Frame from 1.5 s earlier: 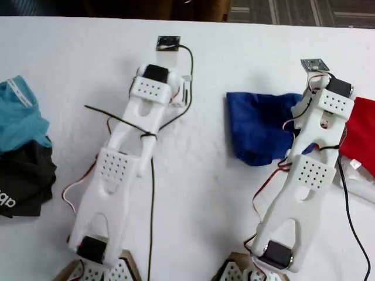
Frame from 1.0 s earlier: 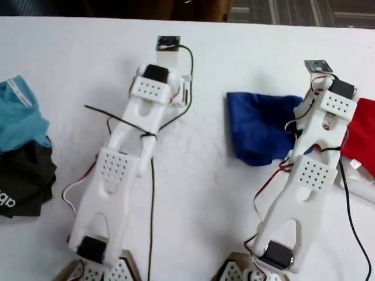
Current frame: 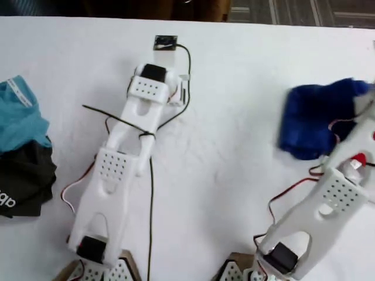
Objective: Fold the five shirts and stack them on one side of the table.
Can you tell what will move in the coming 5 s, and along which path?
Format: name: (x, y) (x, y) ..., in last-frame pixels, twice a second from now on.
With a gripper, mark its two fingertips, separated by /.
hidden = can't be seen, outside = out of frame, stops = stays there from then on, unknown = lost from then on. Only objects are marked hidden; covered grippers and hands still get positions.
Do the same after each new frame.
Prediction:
dark blue shirt: (323, 119) (338, 123) (353, 128) (359, 130) (359, 130) (358, 130) (359, 130) (360, 130) stops
left gripper: (163, 106)/(170, 107) (164, 105)/(170, 106) (164, 104)/(170, 105) (151, 108)/(161, 108) (129, 113)/(144, 114) (107, 119)/(128, 121) (104, 124)/(125, 126) (104, 125)/(125, 127) (103, 127)/(124, 128) (103, 129)/(124, 130) (102, 131)/(123, 131)
right gripper: (363, 104)/(357, 104) outside outside outside outside (374, 135)/(370, 132) outside outside outside outside outside

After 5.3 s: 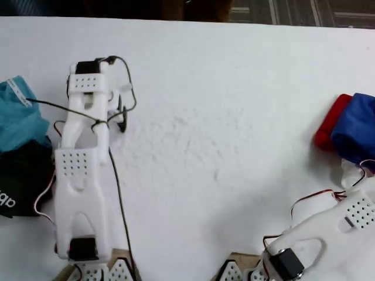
black printed shirt: (22, 179) (22, 179) (22, 179) (22, 179) (22, 178) (26, 174) (25, 169) (89, 94) (141, 109) (150, 134) (150, 139)
teal shirt: (16, 116) (16, 116) (16, 116) (16, 116) (16, 116) (16, 116) (16, 115) (21, 114) (25, 114) stops
left gripper: (102, 131)/(123, 132) (100, 130)/(121, 134) (100, 130)/(120, 134) (61, 133)/(81, 133) (14, 176)/(31, 167) (13, 169)/(20, 164) (13, 157)/(19, 153) (88, 77)/(95, 79) (139, 88)/(148, 92) (98, 95)/(117, 96) (61, 119)/(81, 125)
right gripper: outside outside outside (324, 79)/(309, 80) (284, 74)/(269, 79) (274, 73)/(259, 78) (274, 73)/(258, 78) (288, 72)/(273, 76) (309, 72)/(295, 76) (283, 89)/(268, 94) (221, 108)/(205, 119)

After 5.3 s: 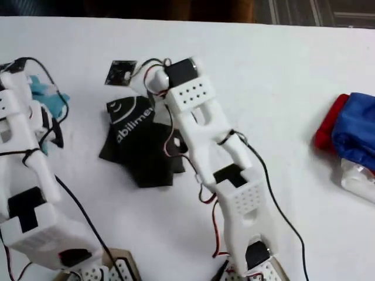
dark blue shirt: (363, 129) (363, 129) (363, 129) (363, 129) (363, 129) (363, 129) (363, 131) (365, 133) (367, 136) (370, 155) (371, 157)
black printed shirt: (150, 139) (150, 140) (149, 141) (155, 131) (192, 125) (223, 137) (232, 144) (234, 145) stops
left gripper: (42, 136)/(61, 147) (37, 138)/(56, 149) (37, 138)/(56, 149) (37, 138)/(56, 149) (37, 138)/(56, 149) (37, 137)/(55, 148) (54, 135)/(70, 148) (95, 132)/(108, 150) (137, 129)/(146, 153) (205, 172)/(201, 201) (229, 208)/(229, 238)
right gripper: (180, 119)/(164, 134) (168, 137)/(158, 149) (163, 136)/(158, 141) (183, 96)/(177, 101) (225, 65)/(219, 71) (264, 59)/(257, 65) (273, 61)/(267, 66) (296, 86)/(289, 90) (318, 111)/(311, 114) (371, 131)/(361, 128) (374, 143)/(369, 139)

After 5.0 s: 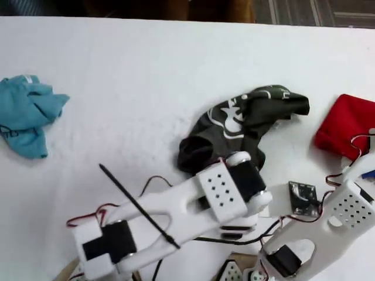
black printed shirt: (236, 146) (236, 146) (236, 146) (233, 146) (231, 146) (231, 146) (231, 146) (231, 146) (231, 146) (229, 144) (222, 137)
left gripper: (229, 208)/(229, 238) (224, 192)/(221, 220) (210, 162)/(208, 174) (192, 141)/(193, 151) (176, 122)/(179, 131) (164, 112)/(169, 125) (161, 115)/(172, 136) (178, 139)/(187, 163) (194, 161)/(196, 186) (187, 139)/(189, 160) (175, 129)/(178, 143)
right gripper: (374, 143)/(369, 139) (374, 143)/(369, 139) (374, 140)/(367, 136) (374, 136)/(365, 132) (373, 132)/(363, 129) (373, 133)/(362, 130) (370, 137)/(358, 135) (371, 134)/(359, 132) stops

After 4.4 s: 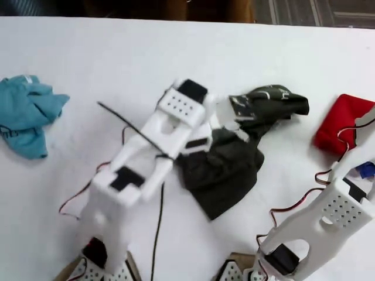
black printed shirt: (231, 146) (223, 138) (216, 131) (211, 126) (211, 126) (211, 126) (207, 127) (198, 128) (189, 130) (187, 130) (191, 129)
left gripper: (189, 141)/(191, 163) (178, 131)/(180, 146) (166, 120)/(170, 130) (159, 120)/(164, 127) (159, 134)/(165, 147) (158, 148)/(166, 167) (149, 156)/(157, 175) (126, 154)/(132, 167) (104, 151)/(107, 159) (99, 151)/(102, 156) (101, 152)/(104, 158)
right gripper: (370, 133)/(357, 131) (370, 133)/(358, 130) (371, 132)/(359, 129) (370, 132)/(358, 130) (368, 133)/(354, 133) (366, 134)/(351, 135) (351, 131)/(335, 134) (317, 120)/(301, 127) (283, 110)/(267, 120) (265, 119)/(257, 124) (275, 114)/(269, 117)

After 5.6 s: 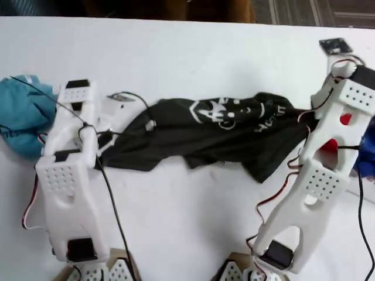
black printed shirt: (205, 133) (202, 135) (202, 135) (200, 133) (199, 132) (197, 130) (194, 127) (174, 143) (189, 194) (191, 173) (188, 131)
left gripper: (101, 152)/(104, 158) (101, 152)/(104, 158) (101, 152)/(104, 158) (101, 152)/(104, 157) (100, 151)/(104, 157) (96, 142)/(100, 147) (85, 120)/(89, 125) (23, 154)/(30, 157) outside outside (78, 33)/(85, 36)
right gripper: (320, 114)/(313, 116) (295, 122)/(279, 132) (258, 172)/(245, 186) (263, 161)/(252, 172) (267, 150)/(260, 157) (275, 137)/(269, 142) (288, 120)/(281, 124) (313, 120)/(305, 124) (355, 145)/(346, 150) (341, 107)/(333, 112) (313, 52)/(306, 57)

